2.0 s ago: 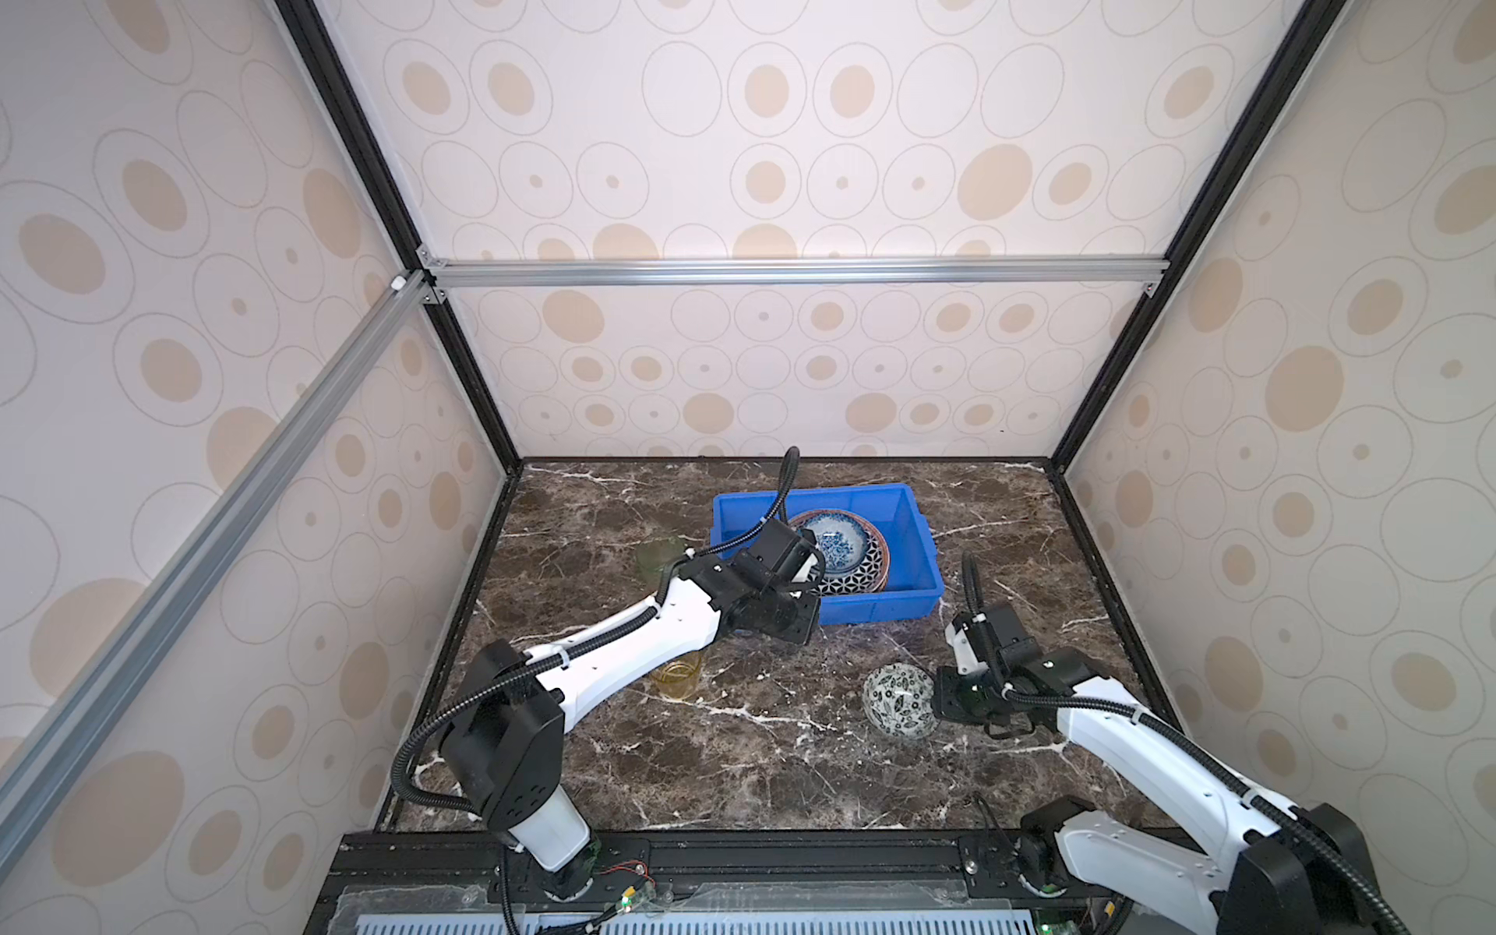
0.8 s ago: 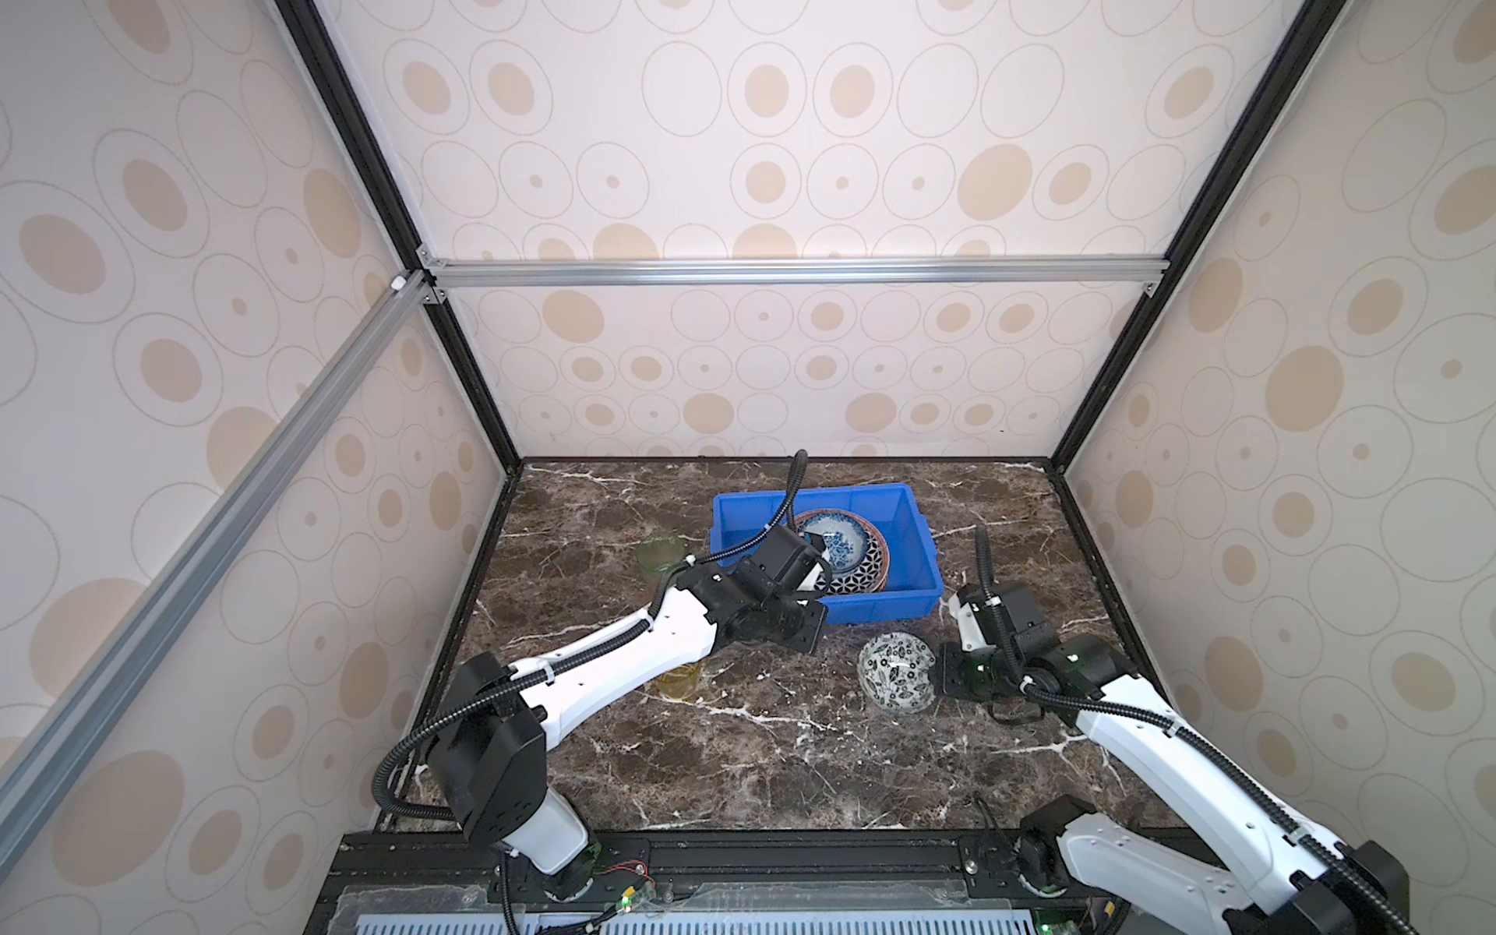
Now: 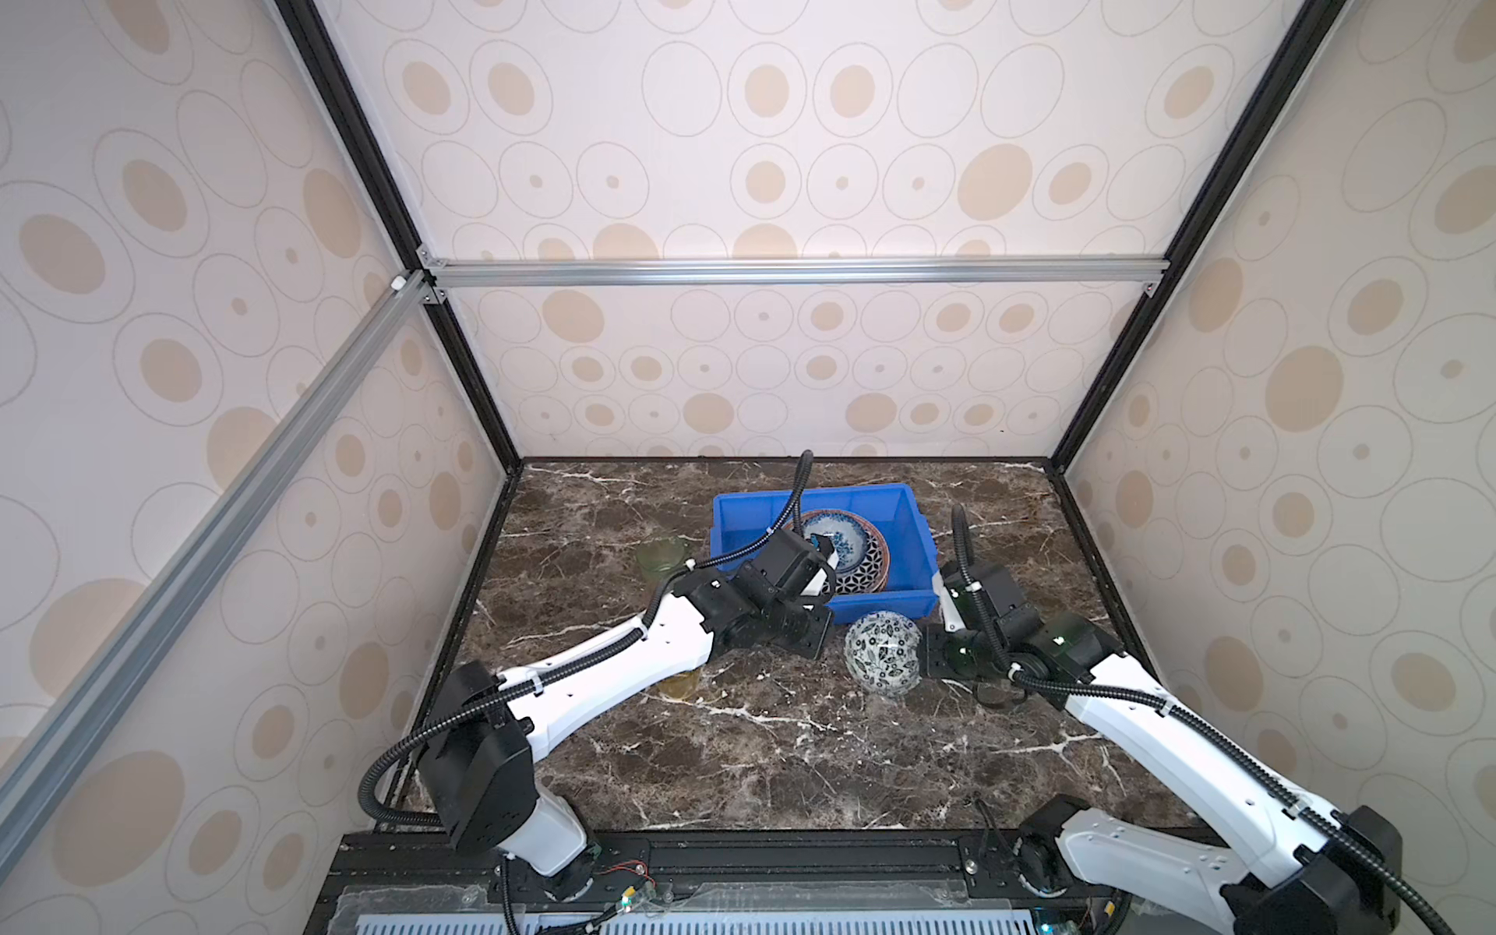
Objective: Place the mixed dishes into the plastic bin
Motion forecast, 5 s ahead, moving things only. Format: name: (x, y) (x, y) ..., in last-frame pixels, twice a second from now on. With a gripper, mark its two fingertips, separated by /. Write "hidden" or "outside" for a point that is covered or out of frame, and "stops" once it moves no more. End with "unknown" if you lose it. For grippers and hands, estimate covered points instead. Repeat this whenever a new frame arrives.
black-and-white leaf-patterned bowl: (884, 652) (874, 645) (874, 645) (873, 642) (864, 635) (847, 606) (820, 567) (822, 551) (828, 539) stops
robot's left gripper: (820, 630)/(833, 635) (832, 636)/(845, 642) (840, 632)/(846, 635) (840, 627)/(842, 628) (833, 620)/(834, 621) (810, 593)/(812, 594) (785, 558)/(787, 558) (784, 543)/(786, 543) (794, 532)/(795, 532) (797, 522)/(799, 522) (803, 520)/(805, 520)
robot's right gripper: (919, 653)/(922, 653) (909, 644)/(912, 645) (907, 643)/(909, 643) (906, 639)/(910, 639) (889, 629)/(910, 630) (906, 628)/(928, 629) (925, 634)/(948, 634) (937, 634)/(963, 634) (927, 633)/(958, 632) stops

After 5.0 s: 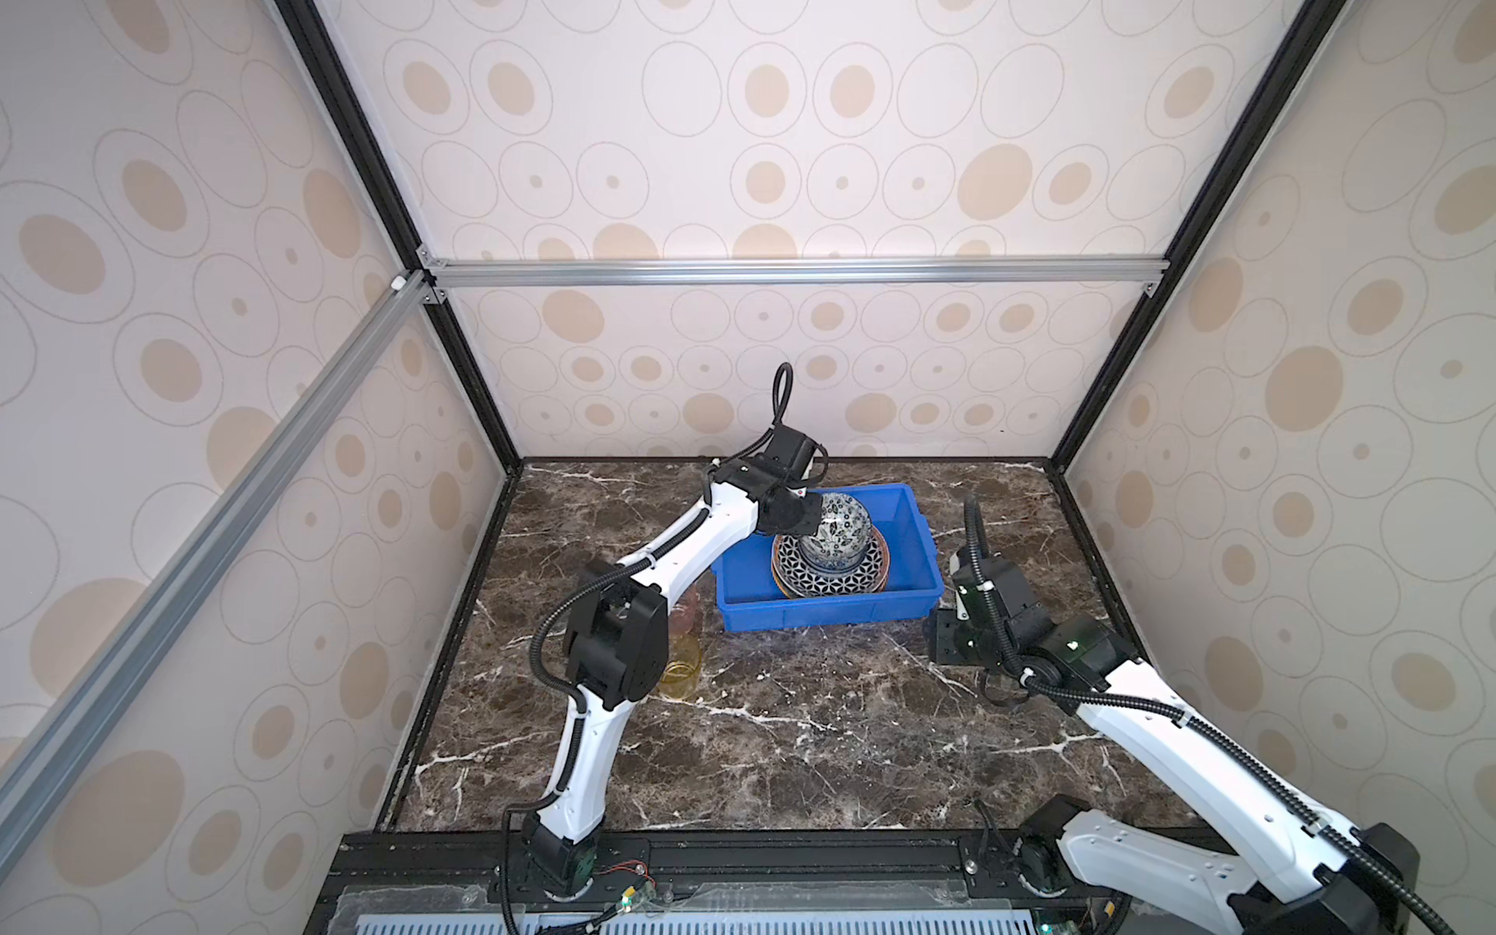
robot's left gripper: (803, 520)/(805, 520) (803, 527)/(805, 528) (804, 525)/(806, 526) (803, 531)/(804, 531) (803, 531)/(804, 531) (802, 532)/(805, 532) (801, 532)/(809, 532) (803, 516)/(814, 517) (781, 512)/(794, 513) (734, 555)/(748, 557) (685, 590)/(700, 590)
robot's right gripper: (925, 628)/(958, 629) (924, 628)/(957, 629) (923, 629)/(956, 630) (923, 634)/(956, 635) (923, 636)/(956, 637) (924, 639)/(956, 640) (923, 641)/(955, 642) (918, 644)/(949, 645) (915, 644)/(946, 646) (903, 652)/(933, 654) (892, 651)/(920, 654)

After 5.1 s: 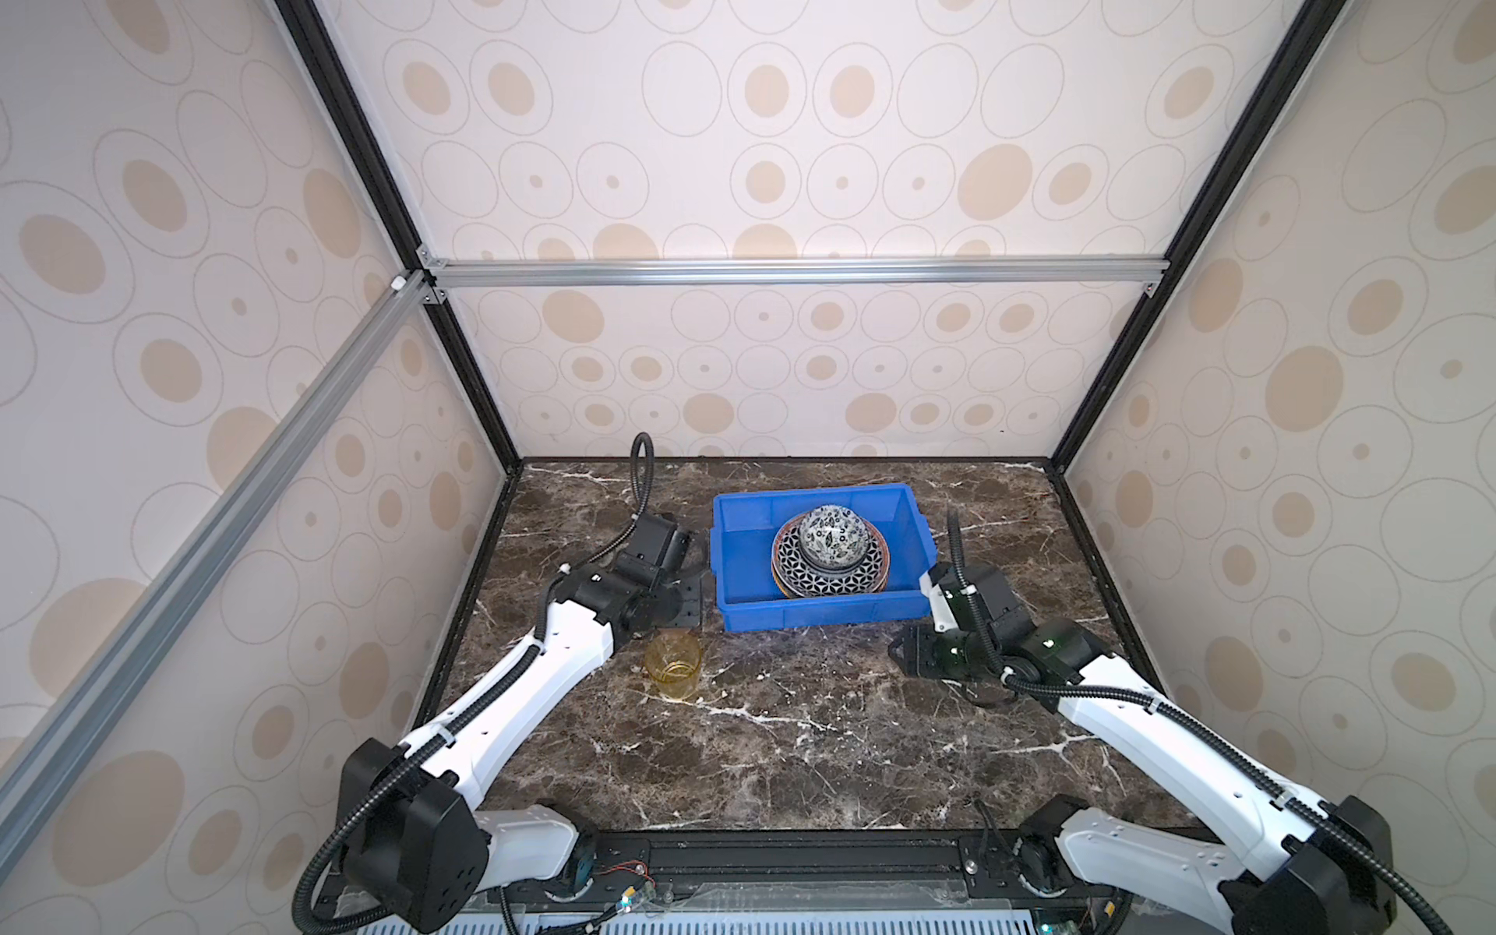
yellow translucent cup: (673, 666) (673, 666) (673, 666) (674, 664) (675, 658) (673, 660) (675, 643) (677, 625) (689, 606) (719, 580) (739, 558)
robot's left gripper: (673, 600)/(689, 599) (639, 628)/(656, 625) (637, 648)/(651, 645) (644, 656)/(651, 655) (647, 657)/(648, 657) (644, 660)/(645, 660) (643, 649)/(644, 649) (643, 626)/(644, 626) (661, 606)/(662, 606) (696, 576)/(697, 576) (723, 545)/(724, 545)

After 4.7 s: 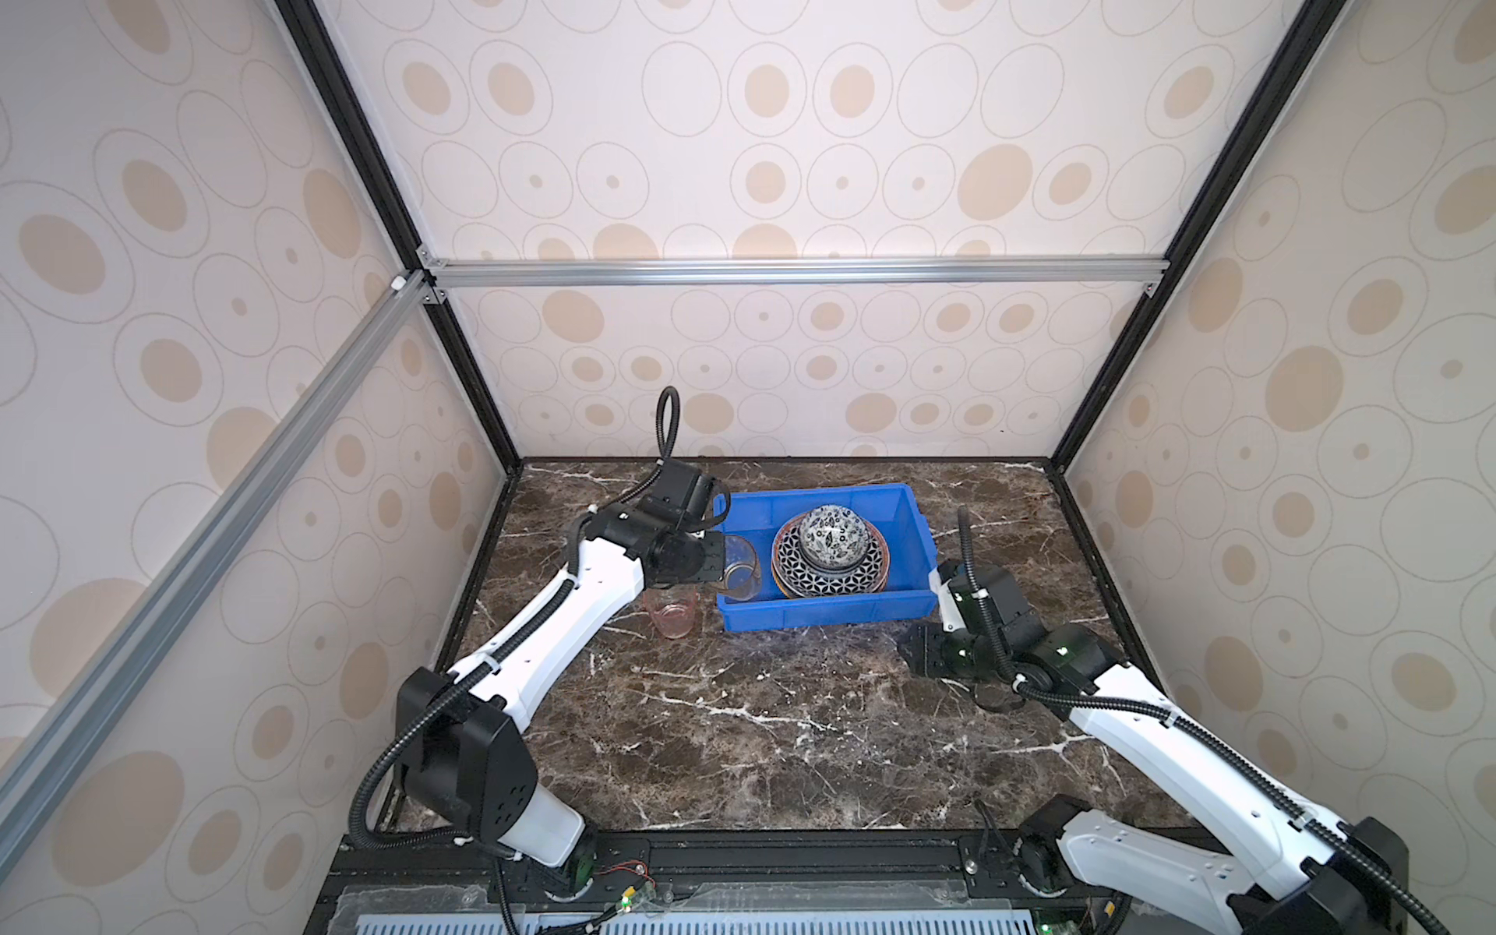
robot's left gripper: (705, 564)/(707, 564) (726, 546)/(727, 546) (723, 556)/(724, 556) (725, 562)/(727, 562) (733, 564)/(734, 564) (735, 569)/(736, 569) (735, 575)/(736, 575) (733, 575)/(737, 576) (732, 574)/(739, 576) (731, 573)/(740, 574) (727, 556)/(736, 557)

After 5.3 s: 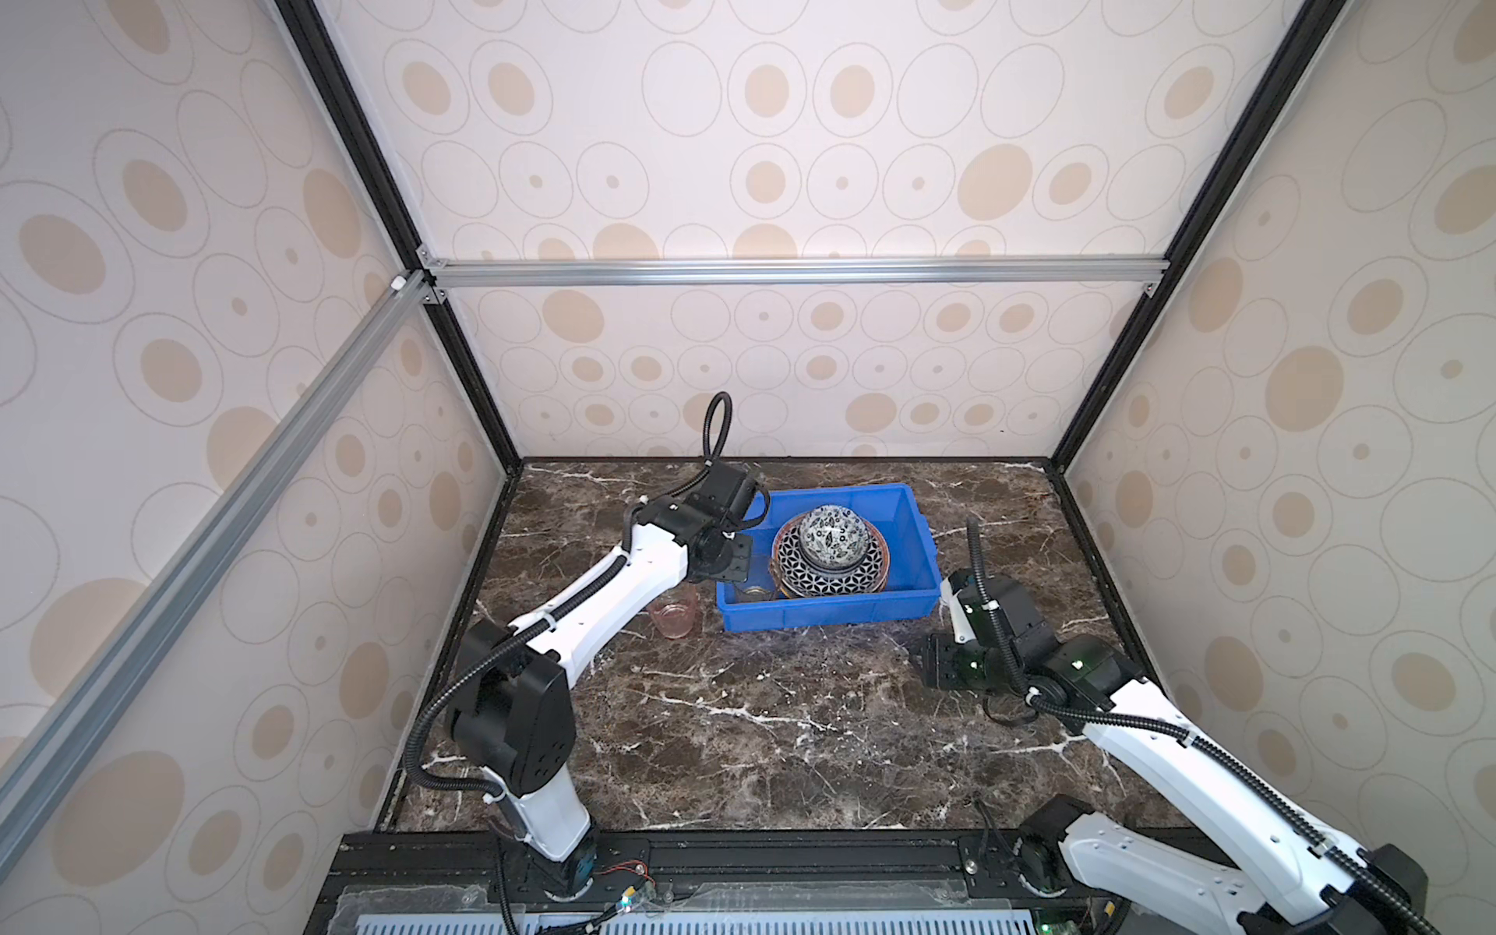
pink translucent cup: (671, 610) (671, 610) (671, 610) (671, 610) (671, 610) (673, 610) (675, 608) (671, 594) (678, 566) (708, 544) (739, 542)
robot's left gripper: (717, 562)/(728, 564) (685, 579)/(697, 579) (644, 601)/(656, 600) (636, 606)/(649, 604) (642, 607)/(654, 605) (649, 602)/(652, 601) (647, 603)/(648, 602) (642, 590)/(643, 590) (653, 564)/(653, 563) (686, 539)/(687, 539) (718, 535)/(719, 535)

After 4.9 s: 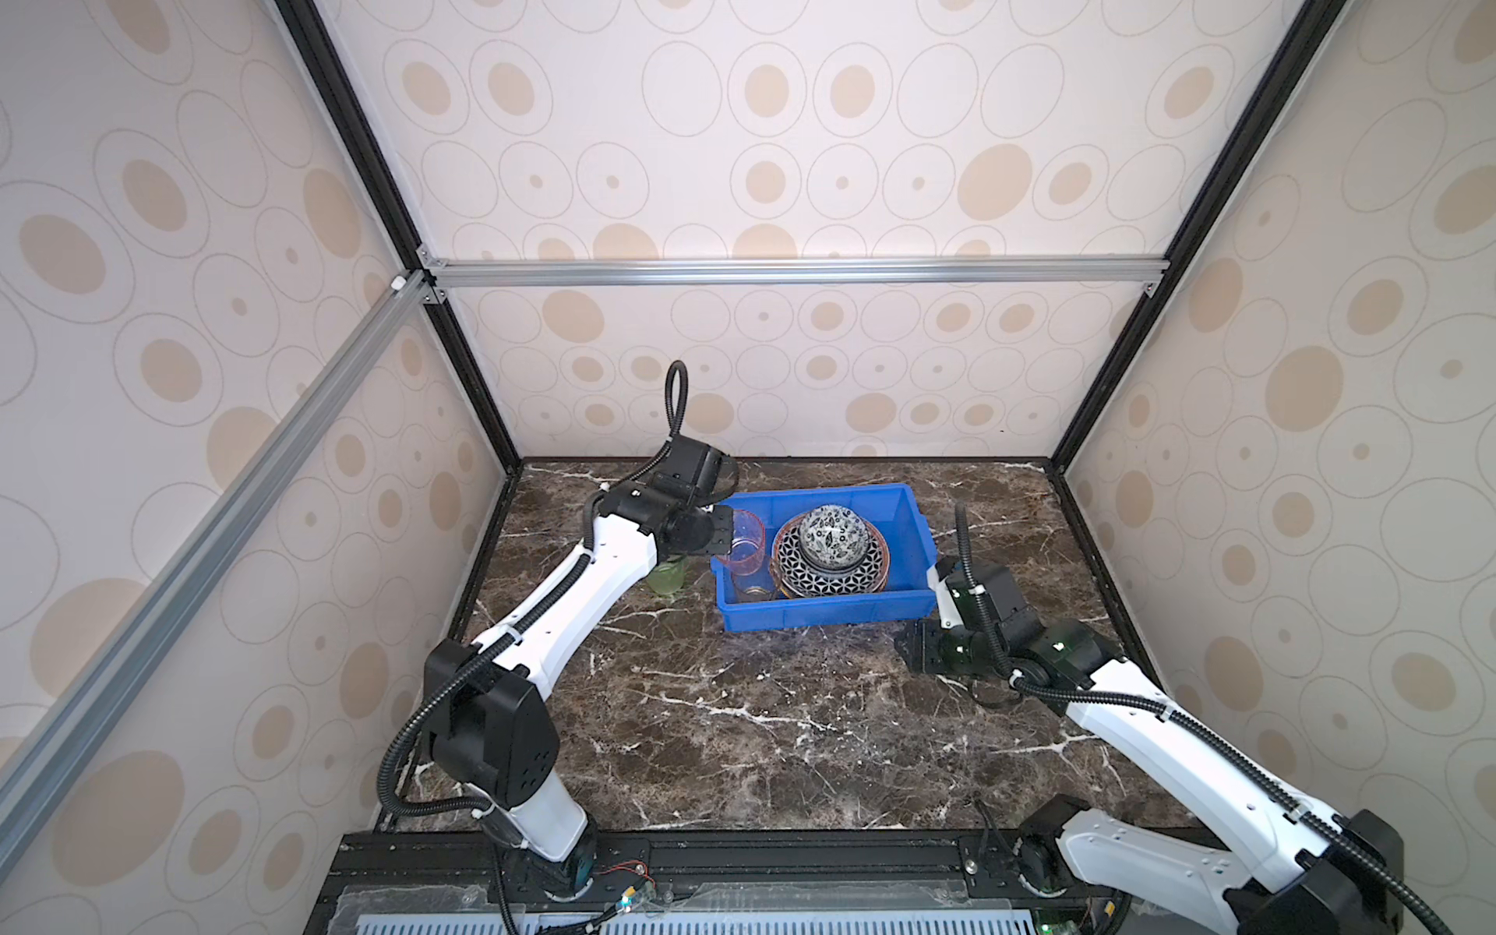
pink translucent cup: (736, 540) (750, 549) (753, 554) (753, 563) stops
robot's left gripper: (712, 535)/(713, 535) (728, 543)/(728, 543) (731, 549)/(732, 549) (731, 557)/(732, 557) (732, 563)/(732, 563) (733, 563)/(733, 563) (732, 562)/(735, 563) (730, 557)/(739, 559) (712, 546)/(723, 547) (659, 552)/(671, 552) (630, 554)/(641, 552)

